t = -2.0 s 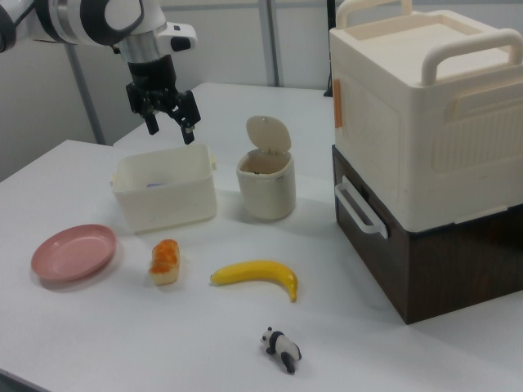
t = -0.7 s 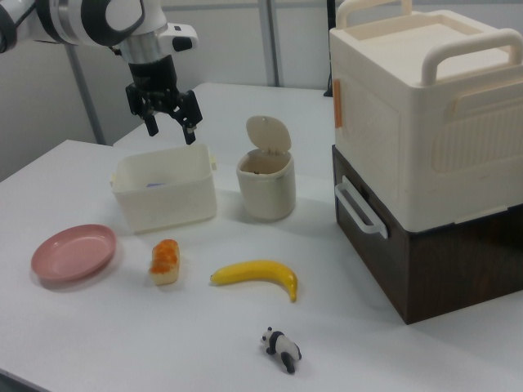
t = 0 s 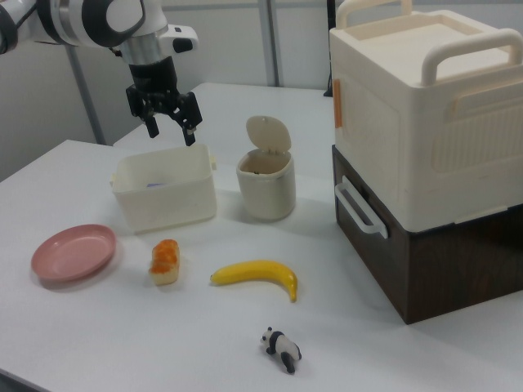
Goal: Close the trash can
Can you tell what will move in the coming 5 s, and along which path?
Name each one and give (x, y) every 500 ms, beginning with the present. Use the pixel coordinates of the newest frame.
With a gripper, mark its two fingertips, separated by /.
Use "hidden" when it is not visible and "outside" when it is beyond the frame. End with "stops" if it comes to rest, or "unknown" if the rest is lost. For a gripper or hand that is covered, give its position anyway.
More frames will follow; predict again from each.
small cream lidded trash can: (267, 174) (267, 174) (267, 174) (267, 174) (267, 174) (267, 174) (267, 174) (267, 174) (266, 175) (261, 180) (257, 183)
black robot gripper: (154, 136)/(190, 145) (172, 135)/(191, 140) (192, 131)/(196, 133) (217, 119)/(221, 121) (242, 106)/(246, 108) (255, 105)/(258, 107) (255, 111)/(258, 113) (258, 112)/(261, 113) (261, 114)/(264, 116) (261, 130)/(264, 132) (259, 143)/(262, 146)

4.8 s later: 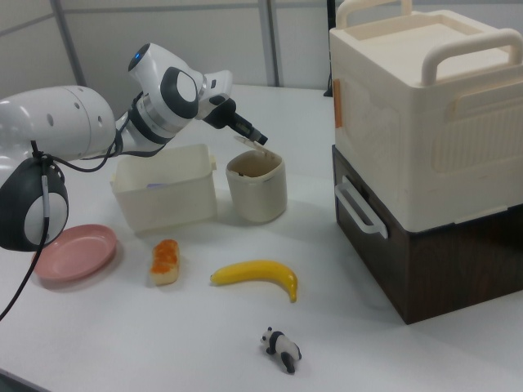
black robot gripper: (261, 140)/(264, 143) (255, 149)/(259, 152) (250, 158)/(254, 160) (245, 166)/(249, 169) (242, 167)/(246, 170) stops

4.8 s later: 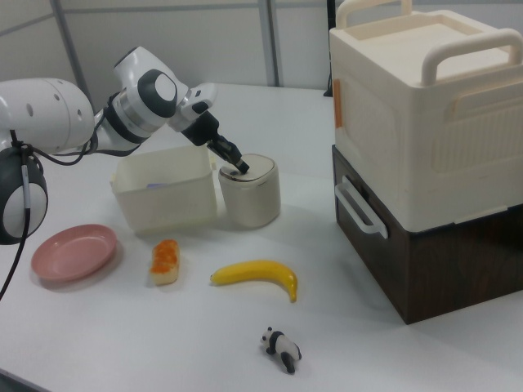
black robot gripper: (242, 170)/(245, 172) (240, 165)/(243, 168) (238, 161)/(241, 163) (236, 157)/(239, 158) (234, 153)/(238, 155) (233, 159)/(237, 161) (232, 170)/(236, 172) (233, 167)/(237, 170) (237, 151)/(242, 153) (233, 140)/(237, 141) (208, 137)/(213, 138)

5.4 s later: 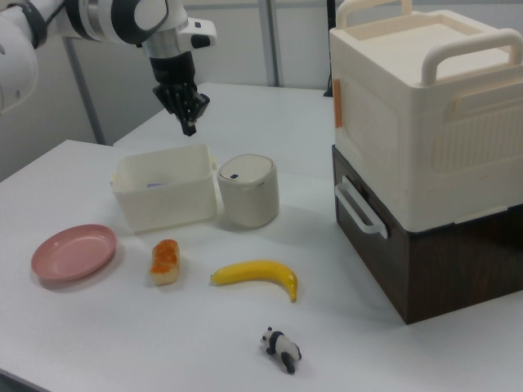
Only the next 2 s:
black robot gripper: (186, 134)/(191, 135) (181, 132)/(198, 135) (176, 130)/(206, 136) (170, 130)/(207, 137) (163, 133)/(200, 140)

